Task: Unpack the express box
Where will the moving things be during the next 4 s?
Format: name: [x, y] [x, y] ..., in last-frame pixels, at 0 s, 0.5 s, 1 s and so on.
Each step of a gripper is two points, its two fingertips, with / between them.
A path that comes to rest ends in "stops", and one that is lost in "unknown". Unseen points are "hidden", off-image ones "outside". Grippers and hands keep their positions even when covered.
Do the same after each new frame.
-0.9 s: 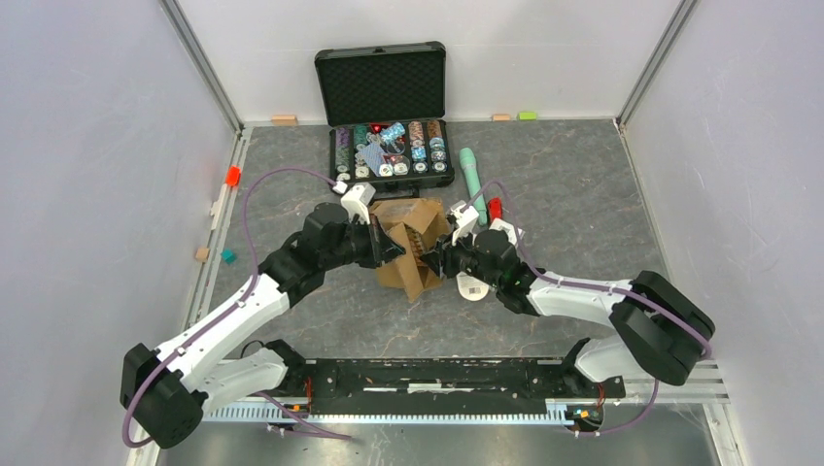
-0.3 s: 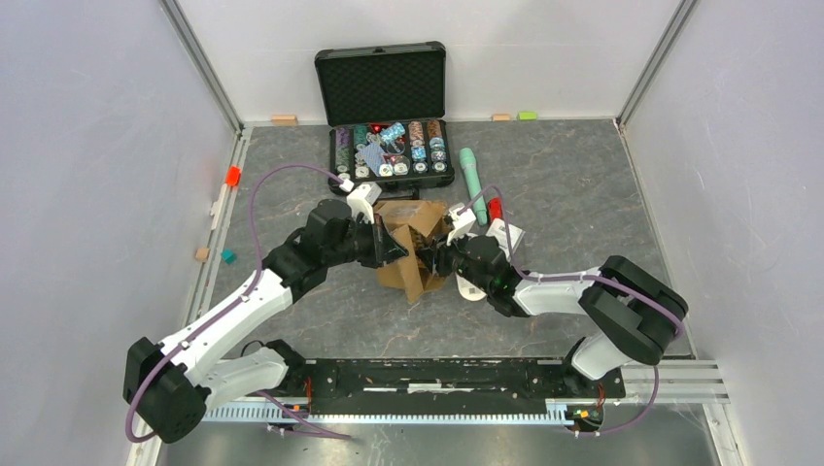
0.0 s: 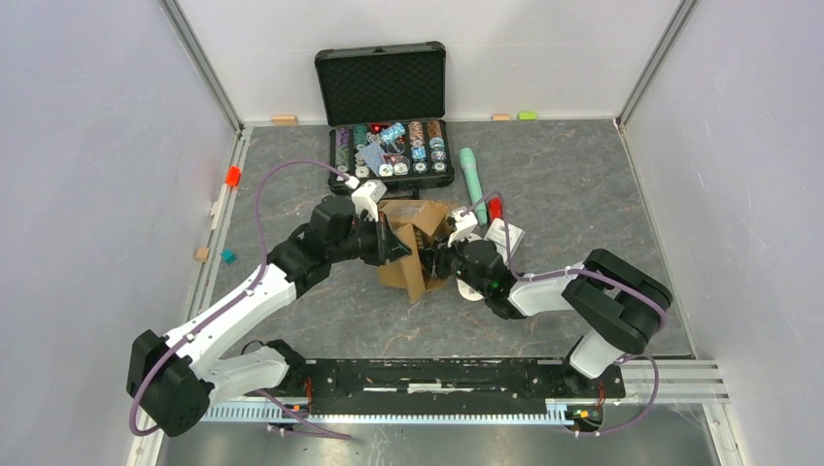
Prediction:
brown cardboard box: [415, 246] [412, 242] [413, 243] [431, 256] [416, 280] [417, 273] stops
orange printed packet: [425, 246] [424, 246] [440, 234] [501, 219] [518, 250] [527, 270] stops
robot's left gripper: [409, 250]/[409, 250] [403, 245]/[403, 245] [399, 241]/[399, 241] [406, 248]/[406, 248] [381, 277]/[384, 276] [347, 247]/[375, 244] [343, 255]/[372, 258] [346, 247]/[379, 252] [348, 237]/[380, 242]
robot's right gripper: [418, 250]/[424, 248] [427, 247]/[427, 247] [453, 233]/[453, 233] [513, 225]/[513, 225] [527, 252]/[527, 252] [522, 257]/[546, 259] [490, 240]/[528, 239] [468, 228]/[507, 225] [473, 204]/[513, 200]

